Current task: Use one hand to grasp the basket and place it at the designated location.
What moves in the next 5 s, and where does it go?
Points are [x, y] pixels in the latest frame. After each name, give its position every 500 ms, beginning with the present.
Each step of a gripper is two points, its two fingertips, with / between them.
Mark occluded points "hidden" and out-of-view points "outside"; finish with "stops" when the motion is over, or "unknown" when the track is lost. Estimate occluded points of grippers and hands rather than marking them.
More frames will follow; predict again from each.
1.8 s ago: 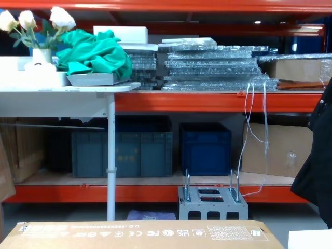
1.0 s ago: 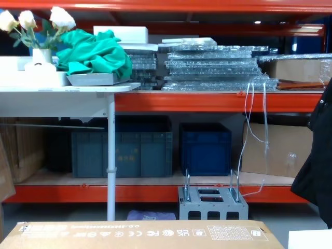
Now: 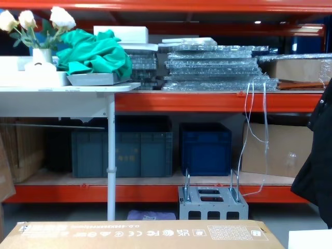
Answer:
clear plastic basket with red handle bar: hidden hidden hidden hidden hidden hidden hidden hidden hidden [319, 143] [310, 155]

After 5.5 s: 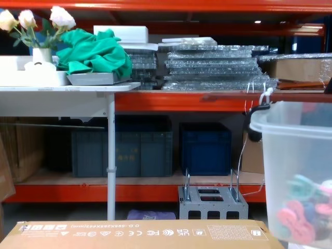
clear plastic basket with red handle bar: [298, 170] [287, 185] [272, 199] [251, 206] [232, 212] [224, 219] [220, 225] [216, 228] [217, 234] [218, 239] [219, 240]
black robot gripper: outside outside outside [311, 192]/[325, 202] [298, 207]/[311, 220] [283, 225]/[295, 237] [272, 238]/[282, 244] [261, 245]/[269, 248] [254, 247]/[262, 248] [249, 248]/[257, 248] [250, 247]/[260, 248]

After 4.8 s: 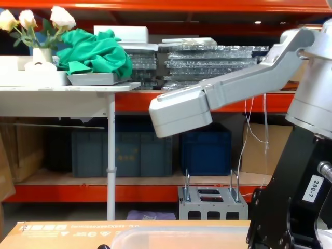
black robot gripper: [250, 248]/[258, 248] [250, 241]/[265, 248] [250, 231]/[275, 248] [250, 222]/[284, 248] [259, 181]/[287, 224] [256, 183]/[285, 221] [250, 213]/[281, 244] [250, 243]/[276, 248] [248, 248]/[269, 248] [247, 248]/[260, 248] [247, 243]/[255, 245]

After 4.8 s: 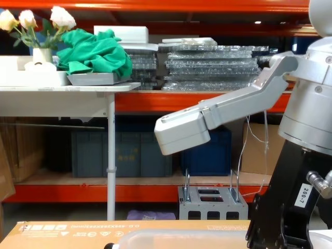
clear plastic basket with red handle bar: [221, 241] [218, 230] [216, 220] [219, 208] [245, 190] [266, 172] [286, 155] [308, 143] [326, 136] hidden hidden
black robot gripper: [246, 248]/[254, 248] [248, 235]/[255, 240] [249, 220]/[256, 230] [255, 199]/[262, 213] [280, 151]/[285, 160] outside outside outside outside outside outside

